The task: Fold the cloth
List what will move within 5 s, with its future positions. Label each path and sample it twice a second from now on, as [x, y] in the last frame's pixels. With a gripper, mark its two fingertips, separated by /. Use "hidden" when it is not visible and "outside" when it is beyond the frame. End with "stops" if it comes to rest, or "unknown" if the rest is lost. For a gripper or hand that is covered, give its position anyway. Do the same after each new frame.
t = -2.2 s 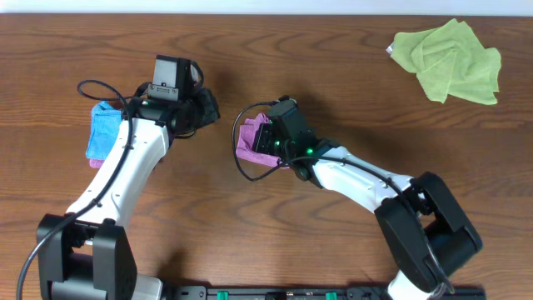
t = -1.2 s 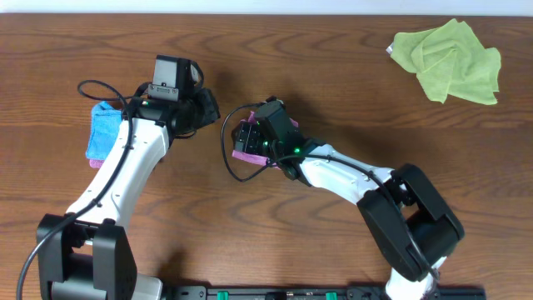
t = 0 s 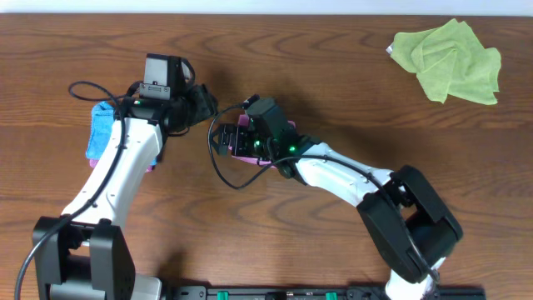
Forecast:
robot's left gripper: [194, 111]/[216, 101] [188, 108]/[217, 95] [186, 110]/[219, 94] [192, 122]/[224, 105] [197, 141]/[227, 120] [210, 162]/[230, 138] [232, 173]/[247, 147] [237, 162]/[249, 136] [235, 157]/[246, 134] [238, 152]/[249, 130] [244, 144]/[249, 135]
robot's right gripper: [210, 138]/[241, 142] [241, 118]/[275, 121] [330, 137]/[375, 140] [387, 199]/[436, 208] [412, 205]/[458, 221] stops

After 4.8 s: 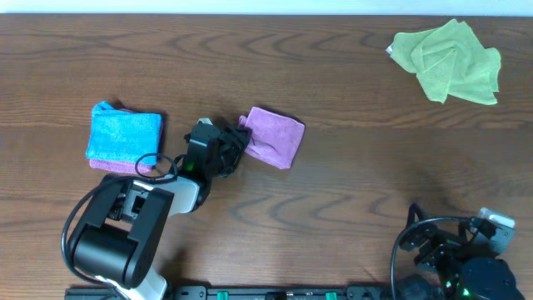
purple cloth: [272, 137] [272, 139] [272, 139] [256, 132] [241, 129] [204, 115] [164, 107] [146, 109] [139, 115] [136, 124] [127, 127]
robot's left gripper: [241, 147]/[249, 131] [246, 143]/[246, 142] [244, 136]/[244, 136] [232, 122]/[232, 121] [225, 121]/[226, 121] [189, 104]/[189, 104] [144, 96]/[144, 96] [131, 99]/[132, 99] [117, 109]/[117, 109] [114, 122]/[114, 121] [99, 130]/[100, 130]

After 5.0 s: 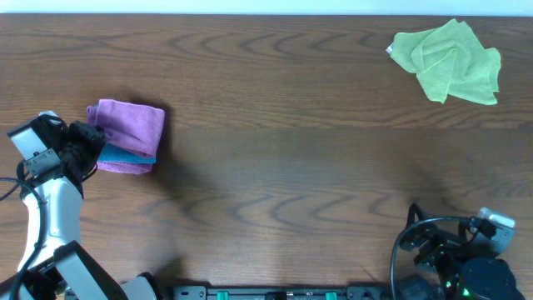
robot's left gripper: [99, 130]/[100, 130] [91, 146]/[103, 117] [81, 156]/[90, 123] [86, 138]/[102, 110] [117, 110]/[147, 102] [127, 120]/[174, 124] [135, 178]/[180, 184] [140, 197]/[182, 202] [135, 204]/[176, 203] stops
robot's right gripper: [413, 205]/[459, 221] [413, 205]/[459, 221] [413, 205]/[459, 221] [413, 205]/[459, 221] [413, 205]/[459, 221] [413, 205]/[459, 221] [413, 205]/[459, 221] [413, 205]/[459, 221] [413, 205]/[459, 221] [413, 205]/[459, 221] [406, 194]/[450, 211]

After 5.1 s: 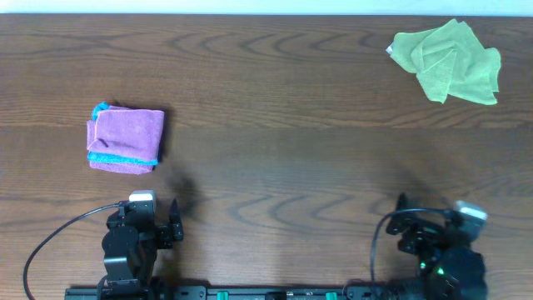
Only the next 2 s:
robot's right gripper: [399, 195]/[443, 208] [373, 204]/[415, 207] stops

